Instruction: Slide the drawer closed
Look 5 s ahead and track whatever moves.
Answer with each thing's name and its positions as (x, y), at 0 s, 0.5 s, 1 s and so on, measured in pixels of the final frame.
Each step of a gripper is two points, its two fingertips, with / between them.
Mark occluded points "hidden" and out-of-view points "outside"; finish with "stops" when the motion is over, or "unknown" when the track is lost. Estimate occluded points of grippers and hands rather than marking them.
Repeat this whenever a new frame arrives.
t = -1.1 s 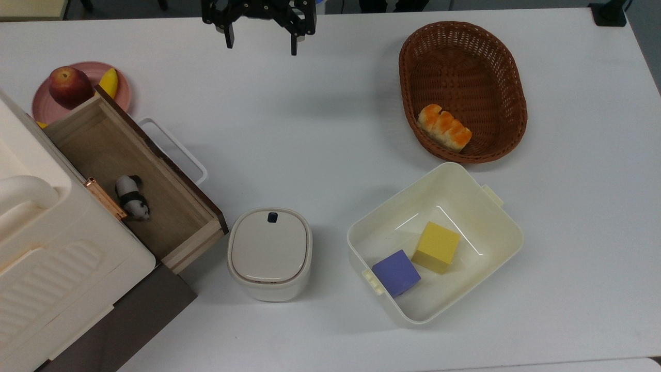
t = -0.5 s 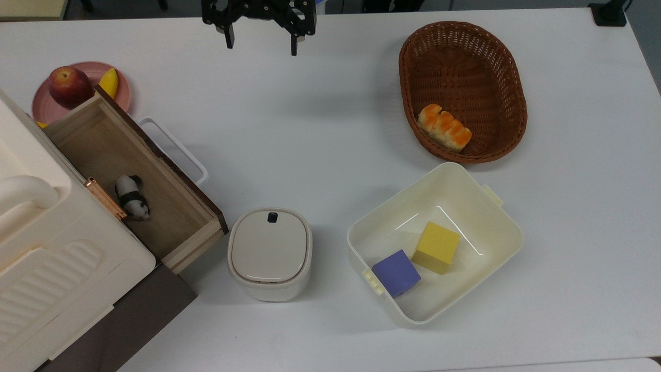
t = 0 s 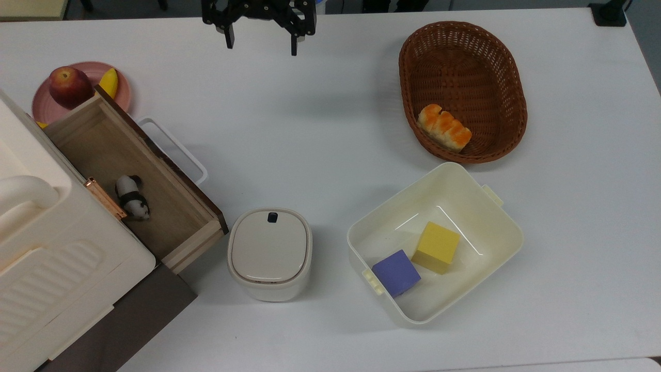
wooden drawer with white handle: (126, 184) (126, 184) (126, 184) (126, 184) (126, 184) (126, 184) (121, 187) (105, 198) (89, 210) (79, 217) (73, 221)
gripper: (234, 44)/(292, 50) (261, 53)/(281, 54) (272, 54)/(273, 54) (259, 106)/(259, 106) (226, 142)/(227, 143) (208, 152)/(208, 152) (196, 156)/(196, 156) (175, 168)/(175, 168) (159, 171)/(159, 172) (145, 175)/(145, 175) (134, 177)/(135, 177)

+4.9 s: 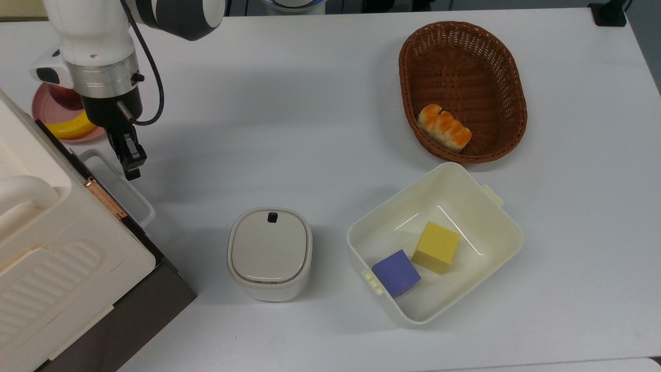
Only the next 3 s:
gripper: (135, 177)/(135, 177) (132, 176)/(132, 176) (126, 175)/(127, 175) (170, 188)/(170, 188) (262, 179)/(263, 179) (258, 74)/(300, 75) (239, 57)/(298, 60)

